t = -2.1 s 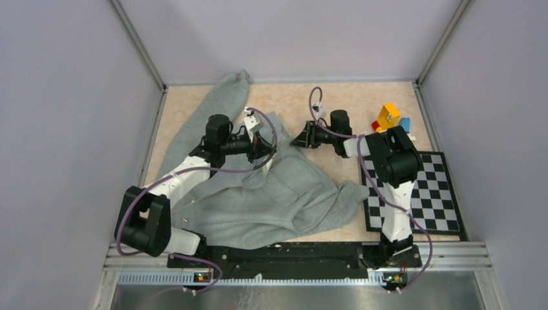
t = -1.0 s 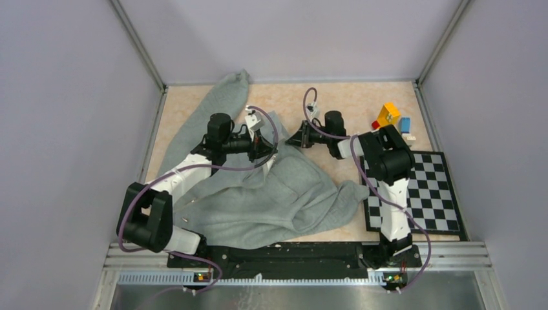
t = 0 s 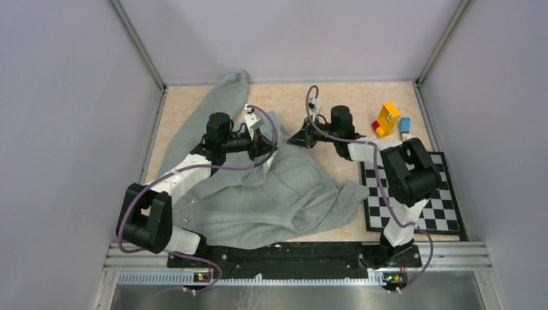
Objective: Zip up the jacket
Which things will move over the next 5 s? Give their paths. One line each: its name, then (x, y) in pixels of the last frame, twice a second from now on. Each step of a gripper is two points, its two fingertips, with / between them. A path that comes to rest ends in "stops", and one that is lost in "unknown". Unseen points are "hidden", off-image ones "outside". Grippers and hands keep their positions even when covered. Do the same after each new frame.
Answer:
robot's left gripper: (278, 147)/(278, 147) (278, 149)/(278, 149) (279, 158)/(279, 158) (279, 158)/(279, 158) (279, 157)/(279, 157) (279, 158)/(279, 158) (278, 158)/(278, 158) (278, 157)/(278, 157) (278, 153)/(278, 153) (278, 151)/(278, 153) (262, 131)/(276, 142)
robot's right gripper: (287, 142)/(287, 142) (283, 166)/(283, 166) (278, 171)/(278, 171) (277, 171)/(277, 171) (277, 171)/(277, 171) (277, 172)/(277, 171) (276, 171)/(276, 171) (276, 168)/(276, 168) (279, 162)/(279, 162) stops

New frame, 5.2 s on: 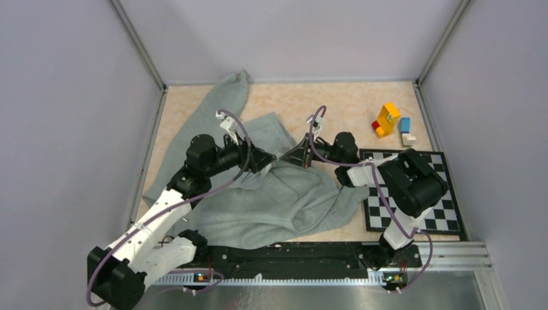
robot's left gripper: (266, 151)/(276, 156) (267, 168)/(277, 168) (267, 161)/(277, 162) (274, 160)/(277, 160) (273, 164)/(273, 164) (270, 168)/(283, 172) (278, 150)/(285, 151) (275, 150)/(281, 151) (274, 150)/(280, 151) (276, 153)/(278, 153) (264, 170)/(270, 172)
robot's right gripper: (279, 157)/(279, 157) (280, 157)/(280, 157) (280, 156)/(280, 156) (280, 156)/(280, 156) (282, 150)/(282, 150) (285, 148)/(285, 148) (285, 148)/(285, 148) (285, 147)/(285, 147) (285, 147)/(285, 147) (286, 146)/(286, 146) (289, 144)/(289, 144)

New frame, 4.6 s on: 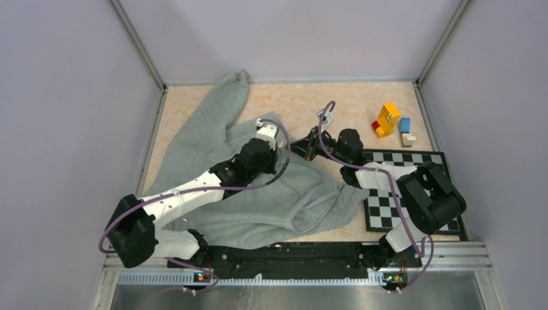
grey jacket: (245, 177) (245, 177) (245, 177) (245, 177) (245, 177) (245, 177) (245, 176) (248, 174) (260, 171) (266, 168) (267, 166)
robot's left gripper: (275, 157)/(276, 157) (264, 166)/(277, 170) (275, 150)/(285, 152) (274, 147)/(284, 148) (274, 145)/(279, 146) (276, 146)/(276, 146) (274, 160)/(274, 160) (261, 172)/(261, 172) (243, 175)/(243, 175) (227, 177)/(227, 177) (212, 185)/(212, 185)
robot's right gripper: (287, 145)/(287, 145) (288, 144)/(288, 144) (288, 145)/(288, 145) (287, 146)/(287, 146) (286, 144)/(286, 144) (286, 146)/(286, 146) (287, 146)/(287, 146) (299, 131)/(299, 131) (311, 109)/(311, 109) (311, 107)/(311, 107) (311, 104)/(311, 104)

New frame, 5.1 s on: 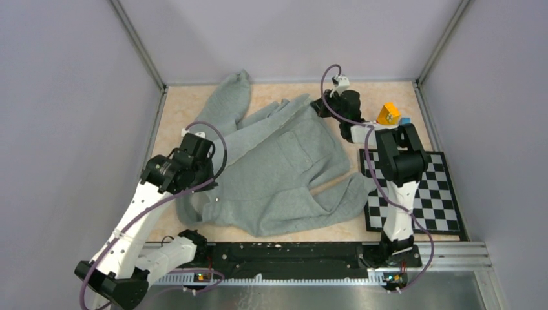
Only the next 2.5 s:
robot's left gripper: (211, 186)/(211, 186) (208, 182)/(208, 182) (205, 184)/(205, 184) (185, 185)/(205, 176) (211, 142)/(235, 146) (174, 115)/(204, 129)
robot's right gripper: (313, 103)/(313, 103) (312, 104)/(312, 104) (314, 105)/(314, 105) (321, 108)/(332, 108) (304, 121)/(325, 111) (380, 113)/(410, 101)

